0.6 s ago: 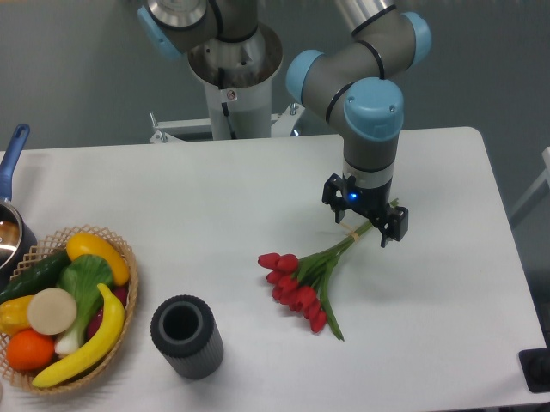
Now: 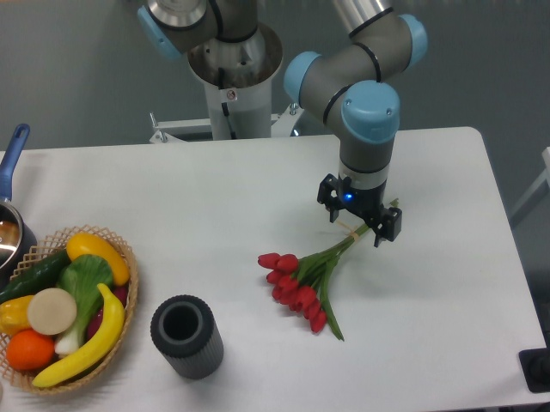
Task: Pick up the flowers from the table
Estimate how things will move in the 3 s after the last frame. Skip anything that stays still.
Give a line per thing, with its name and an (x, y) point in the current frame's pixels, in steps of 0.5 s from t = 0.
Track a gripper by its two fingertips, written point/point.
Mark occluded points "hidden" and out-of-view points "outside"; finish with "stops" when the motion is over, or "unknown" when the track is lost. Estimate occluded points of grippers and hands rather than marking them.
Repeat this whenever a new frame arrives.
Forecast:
bunch of red tulips: (316, 271) (316, 271) (316, 271) (312, 268) (318, 267) (337, 268) (355, 269)
robot gripper: (333, 221)/(376, 246) (323, 226)/(364, 252) (313, 230)/(351, 257) (313, 237)/(340, 258) (323, 241)/(343, 256) (347, 241)/(361, 252) (370, 240)/(380, 247)

